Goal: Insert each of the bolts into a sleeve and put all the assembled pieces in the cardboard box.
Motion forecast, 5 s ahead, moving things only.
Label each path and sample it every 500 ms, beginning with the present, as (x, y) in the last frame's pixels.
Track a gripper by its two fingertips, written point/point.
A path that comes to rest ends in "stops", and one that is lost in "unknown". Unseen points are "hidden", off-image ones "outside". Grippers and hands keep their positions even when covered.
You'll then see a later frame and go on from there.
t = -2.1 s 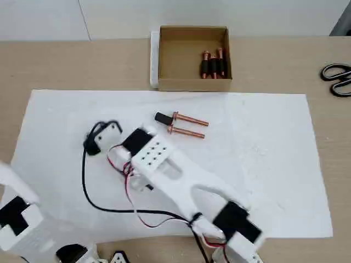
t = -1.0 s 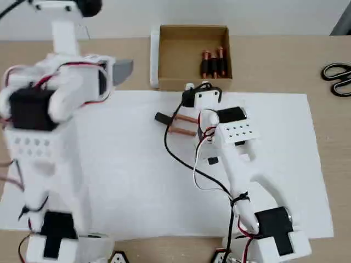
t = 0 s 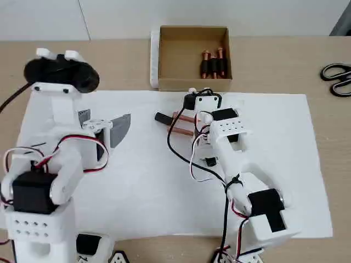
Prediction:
black sleeve: (211, 161) (211, 161) (211, 158) (212, 155) (227, 143) (241, 140) (243, 141) (247, 141) (258, 139) (268, 138) (273, 139)
left gripper: (90, 110)/(131, 114) (89, 110)/(130, 115) (90, 111)/(130, 115) (90, 112)/(130, 116) (117, 98)/(152, 96) (142, 110)/(172, 106) (145, 108)/(174, 97) (145, 109)/(174, 96) (152, 118)/(180, 105) (159, 126)/(187, 115) (164, 132)/(184, 123)
right gripper: (204, 161)/(217, 158) (204, 161)/(217, 158) (204, 157)/(217, 155) (205, 154)/(218, 151) (221, 142)/(234, 140) (234, 139)/(247, 138) (236, 140)/(250, 139) (241, 139)/(254, 139) (251, 138)/(264, 138) (261, 136)/(275, 138) (265, 137)/(279, 139)

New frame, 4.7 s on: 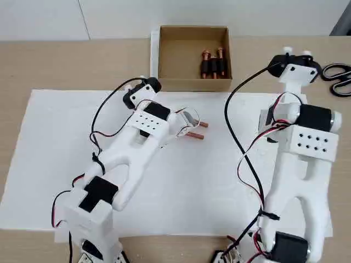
copper bolt: (186, 132) (183, 140) (178, 146) (161, 144) (137, 142) (130, 150) (130, 151) (129, 151) (128, 148) (122, 144) (109, 141)
black sleeve: (273, 138) (273, 140) (273, 140) (273, 140) (273, 140) (273, 140) (273, 140) (273, 140) (272, 140) (267, 142) (259, 145)
left gripper: (161, 129)/(189, 118) (166, 134)/(181, 126) (167, 136)/(176, 131) (155, 135)/(164, 133) (135, 132)/(144, 134) (127, 143)/(136, 145) (126, 145)/(136, 148) (127, 143)/(136, 146) (126, 141)/(135, 144) (120, 135)/(129, 138) (106, 129)/(116, 132)
right gripper: (265, 135)/(279, 138) (265, 138)/(279, 140) (265, 138)/(279, 140) (265, 138)/(279, 140) (265, 138)/(279, 140) (265, 138)/(279, 140) (265, 138)/(279, 140) (265, 138)/(279, 140) (265, 138)/(278, 140) (260, 140)/(274, 141) (251, 146)/(266, 144)

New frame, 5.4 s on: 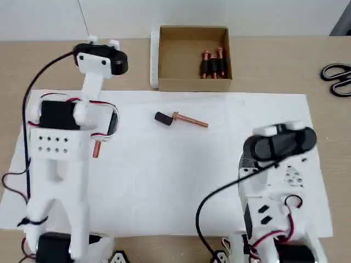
copper bolt: (99, 139) (102, 110) (117, 101) (154, 97) (180, 92) (188, 99) (197, 106) (197, 110) (196, 114) (195, 120) (194, 125)
black sleeve: (252, 148) (254, 146) (228, 149) (214, 150) (205, 151) (203, 147) (200, 142) (199, 145) (197, 146) stops
left gripper: (95, 125)/(106, 127) (93, 93)/(105, 92) (108, 87)/(121, 85) (145, 80)/(160, 80) (168, 72)/(186, 73) (179, 79)/(196, 82) (189, 87)/(207, 90) (189, 90)/(207, 94) (188, 95)/(206, 98) (187, 102)/(204, 105) (185, 109)/(202, 113)
right gripper: (245, 150)/(260, 146) (244, 139)/(261, 139) (219, 144)/(235, 141) (204, 146)/(219, 142) (196, 147)/(211, 142) (193, 144)/(208, 137) (191, 141)/(205, 132) (190, 143)/(203, 134) (189, 144)/(202, 134) stops

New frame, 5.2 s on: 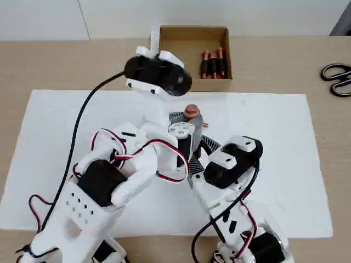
copper bolt: (193, 128) (194, 132) (194, 136) (192, 140) (194, 144) (197, 147) hidden hidden (208, 30) hidden (192, 61)
black sleeve: (196, 148) (196, 148) (196, 149) hidden hidden (198, 141) (201, 103) (204, 64) (208, 30) hidden (192, 60)
left gripper: (184, 112)/(201, 116) (185, 117)/(202, 121) (184, 124)/(201, 128) (183, 128)/(199, 132) (171, 121)/(200, 128) (150, 116)/(193, 125) (103, 131)/(147, 136) (56, 147)/(101, 148) (27, 156)/(73, 155) (27, 151)/(72, 149) (30, 152)/(75, 150)
right gripper: (189, 147)/(202, 136) (189, 147)/(202, 136) (189, 148)/(202, 137) (187, 148)/(201, 138) (187, 148)/(201, 136) (188, 139)/(203, 128) (191, 99)/(207, 91) (195, 60)/(210, 55) (200, 28)/(214, 26) (189, 45)/(200, 42) (186, 57)/(199, 54)

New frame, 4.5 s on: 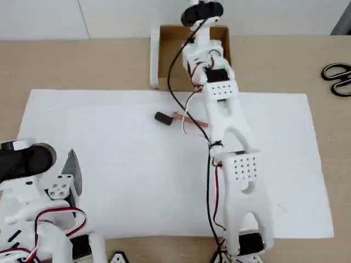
black sleeve: hidden (192, 60) hidden hidden (194, 67) stops
left gripper: (27, 151)/(72, 149) (30, 152)/(75, 150) (30, 152)/(75, 150) (30, 152)/(75, 150) (22, 154)/(65, 151) stops
right gripper: (189, 45)/(200, 42) (186, 57)/(199, 54) (175, 63)/(195, 56) (165, 68)/(192, 59) (156, 88)/(184, 78) (157, 114)/(180, 101) (157, 118)/(178, 105) (156, 122)/(175, 109) (156, 126)/(173, 113) (157, 128)/(171, 116) (158, 129)/(169, 120)

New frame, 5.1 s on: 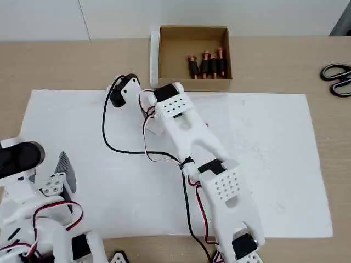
black sleeve: hidden (164, 125) (174, 102) (222, 119) (222, 144) (218, 148) (219, 151) stops
right gripper: (158, 130)/(169, 121) (159, 129)/(169, 122) (167, 104)/(180, 98) (215, 116)/(229, 115) (215, 142)/(229, 140) (211, 146)/(224, 144) (212, 149)/(225, 147) (211, 151)/(225, 149) stops

